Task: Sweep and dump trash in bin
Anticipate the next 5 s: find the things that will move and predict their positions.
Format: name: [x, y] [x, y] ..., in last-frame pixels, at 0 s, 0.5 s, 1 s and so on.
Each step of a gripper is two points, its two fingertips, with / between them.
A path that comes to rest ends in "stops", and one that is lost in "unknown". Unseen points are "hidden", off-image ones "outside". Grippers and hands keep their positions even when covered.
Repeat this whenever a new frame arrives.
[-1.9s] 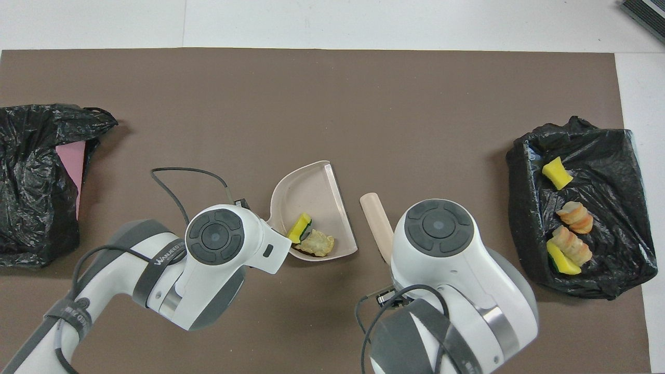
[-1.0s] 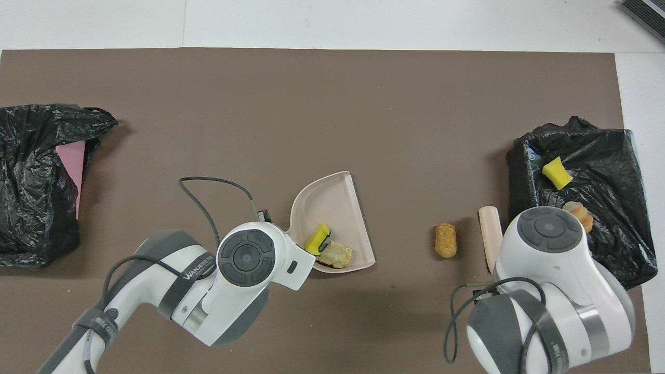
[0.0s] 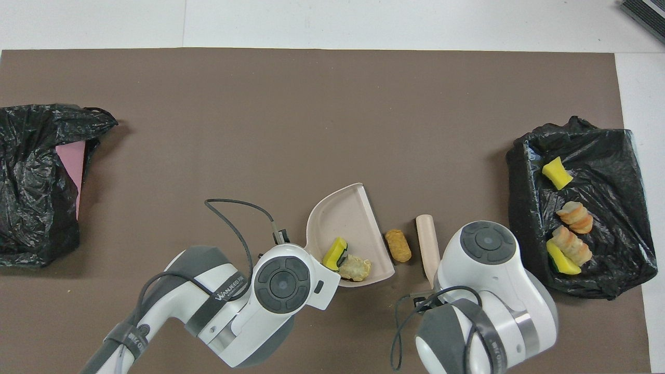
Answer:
beige dustpan: [341, 240] [341, 250] [320, 228] [293, 197] [244, 170] [196, 160] [104, 168] [26, 183] [2, 183] hidden hidden
beige hand brush: [433, 274] [370, 283] [400, 270] [388, 295] [359, 323] [337, 339] [329, 337] stops
brown nugget: [398, 245] [357, 254] [343, 233] [316, 202] [268, 177] [224, 168] [131, 177] [42, 192] hidden [30, 181] [27, 182]
yellow-green sponge piece: [336, 253] [336, 259] [314, 237] [286, 208] [235, 182] [189, 172] [93, 180] [28, 186] hidden hidden [1, 193]
pale food scrap: [354, 268] [348, 276] [327, 254] [298, 226] [248, 202] [201, 194] [107, 202] [43, 209] hidden hidden hidden
robot's left gripper: [293, 271]/[289, 258] [294, 270]/[290, 257] [271, 247]/[267, 234] [236, 216]/[233, 203] [181, 190]/[177, 176] [113, 179]/[111, 164] [22, 182]/[21, 167] outside outside outside outside
robot's right gripper: [415, 321]/[404, 323] [389, 327]/[378, 329] [412, 313]/[399, 314] [402, 346]/[389, 347] [373, 373]/outside outside outside [341, 370]/[325, 371] [341, 338]/[319, 337] [400, 261]/[363, 255] [475, 200]/[427, 191]

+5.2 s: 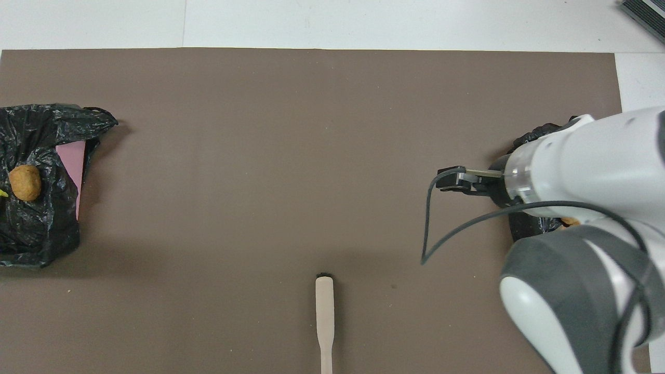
beige dustpan: hidden hidden [19, 189] [123, 175] [158, 169] [247, 174] [301, 172] [335, 179] stops
robot's left gripper: outside outside outside [53, 209]/[44, 195] [170, 222]/[156, 214] [254, 227]/[239, 223] [319, 215]/[305, 213] [342, 217]/[324, 216] [307, 173]/[264, 178] [226, 136]/[181, 141] [149, 135]/[102, 137]
robot's right gripper: [514, 190]/[462, 181] [594, 188]/[532, 184] [607, 191]/[544, 186] [620, 201]/[556, 195] [635, 203]/[569, 195] [637, 203]/[571, 195] [642, 203]/[576, 194] stops

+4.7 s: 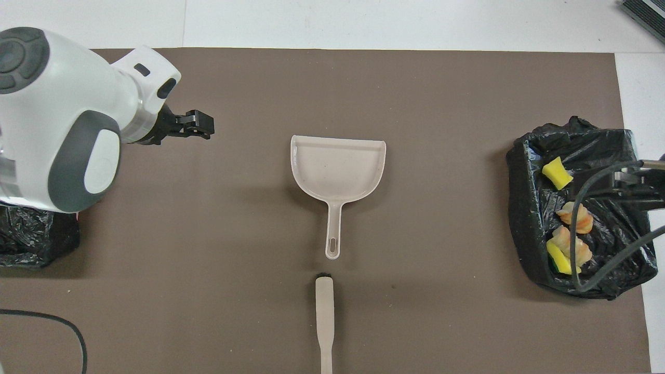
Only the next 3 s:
robot's left gripper: [202, 131]/[156, 137] [119, 139]/[71, 139] [82, 144]/[31, 143] [64, 169]/[9, 166] [61, 183]/[5, 180] [49, 187]/outside [51, 187]/outside

